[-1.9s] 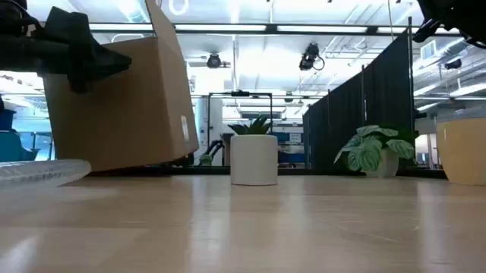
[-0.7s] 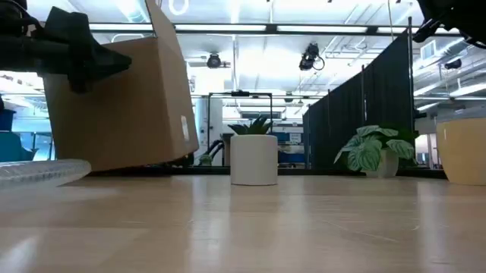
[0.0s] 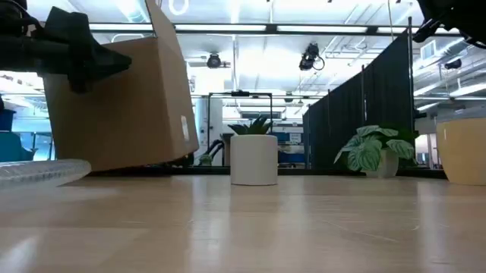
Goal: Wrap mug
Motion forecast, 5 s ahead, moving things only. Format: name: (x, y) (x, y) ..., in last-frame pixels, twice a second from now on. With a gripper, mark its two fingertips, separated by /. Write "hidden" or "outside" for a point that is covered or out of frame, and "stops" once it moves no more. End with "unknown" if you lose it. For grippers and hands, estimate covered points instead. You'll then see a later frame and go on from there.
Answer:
left gripper: (131, 60)/(128, 67) (131, 60)/(128, 67) (125, 51)/(127, 60) (119, 43)/(125, 54) (109, 41)/(118, 52) (115, 53)/(121, 63) (114, 71)/(119, 82) (108, 87)/(103, 89) outside outside outside

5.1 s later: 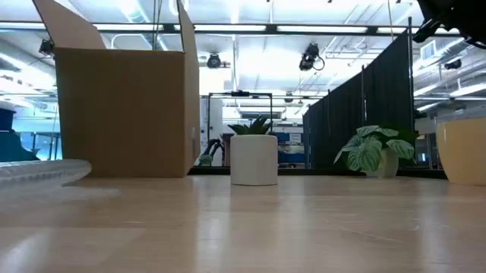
bubble wrap sheet: (36, 174) (36, 174) (36, 174) (41, 173) (43, 173) (41, 175) (51, 179) (58, 187) (64, 193) (76, 196) (76, 177)
right gripper: outside outside outside outside outside outside (395, 0)/(384, 0) (292, 0)/(265, 13) (126, 24)/(136, 52) (74, 6)/(61, 162) (84, 42)/(105, 157)

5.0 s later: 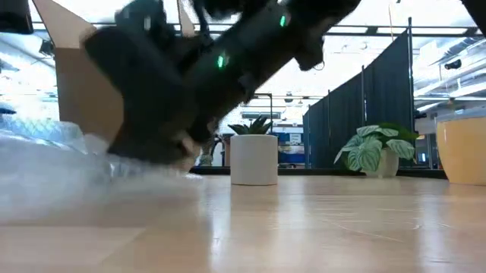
bubble wrap sheet: (76, 177) (82, 102) (102, 102) (110, 106) (115, 110) (120, 117) (115, 114) (95, 136) (159, 167) (264, 179) (260, 205)
left gripper: outside outside outside outside outside outside outside outside outside (269, 33)/(269, 46) (288, 117)/(286, 128)
right gripper: (84, 42)/(105, 157) (85, 44)/(90, 50) outside outside outside (106, 15)/(111, 23) outside (61, 15)/(68, 30) outside outside (329, 97)/(336, 95)

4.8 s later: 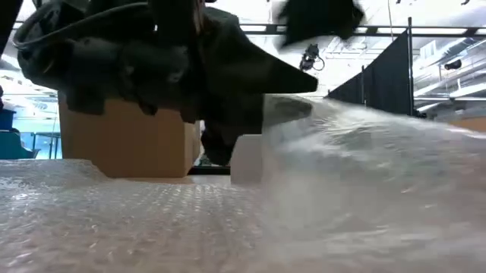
bubble wrap sheet: (266, 197) (251, 216) (251, 215) (252, 210) (251, 208) (242, 215) stops
left gripper: (317, 83)/(311, 109) (246, 168)/(247, 156) (219, 186)/(224, 178) (197, 198)/(206, 192) (159, 200)/(177, 193) (118, 177)/(144, 175) (133, 160)/(153, 159) (153, 151)/(168, 149) (156, 149)/(171, 148) (143, 158)/(160, 154) (113, 153)/(136, 149)
right gripper: (279, 47)/(286, 44) (404, 173)/(412, 171) (328, 189)/(334, 189) (349, 192)/(359, 194) (448, 182)/(466, 187) outside outside outside outside outside outside

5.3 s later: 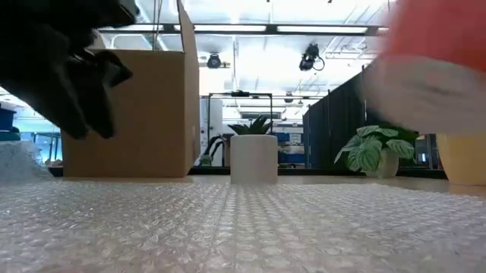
red and white mug: (439, 61) (223, 80) (244, 94) (264, 107) (274, 114) (272, 118) (273, 124) (268, 124) (248, 126) (240, 127) (240, 127)
left gripper: (80, 137)/(110, 136) (49, 105)/(55, 100) (91, 88)/(96, 83) (134, 71)/(138, 66) (174, 96)/(179, 90) (193, 156)/(202, 148) (190, 165)/(202, 155) (183, 173)/(196, 160) (156, 192)/(169, 174) (151, 175)/(164, 159) (144, 176)/(158, 159)
right gripper: outside (292, 0)/(296, 19) (288, 37)/(290, 44) (283, 75)/(283, 70) (278, 96)/(277, 84) (273, 99)/(273, 87) (253, 93)/(259, 87) (225, 76)/(239, 78) (206, 66)/(222, 67) (214, 47)/(227, 43) (311, 73)/(315, 67)

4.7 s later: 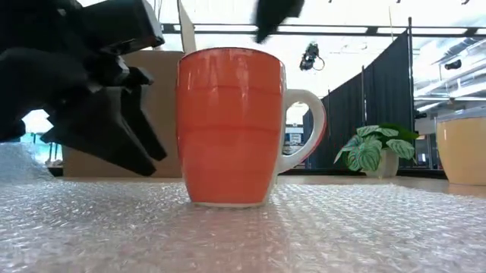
bubble wrap sheet: (243, 217) (243, 217) (243, 217) (244, 215) (250, 210) (258, 200) (249, 209) (243, 217) (243, 217) (254, 203) (273, 180)
left gripper: (151, 174)/(163, 158) (140, 177)/(155, 159) (131, 178)/(150, 160) (137, 174)/(154, 157) (144, 162)/(158, 146) (173, 76)/(183, 68) (199, 32)/(204, 25) (205, 34)/(209, 27) (206, 36)/(209, 29) (214, 39)/(217, 32) (227, 46)/(231, 38)
right gripper: (258, 42)/(263, 36) (346, 93)/(350, 88) (415, 137)/(419, 133) (396, 163)/(403, 158) (359, 174)/(372, 170) (307, 113)/(320, 115) (342, 127)/(349, 127) (377, 166)/(385, 166) (367, 181)/(379, 181) (331, 147)/(342, 147) (283, 85)/(289, 86)

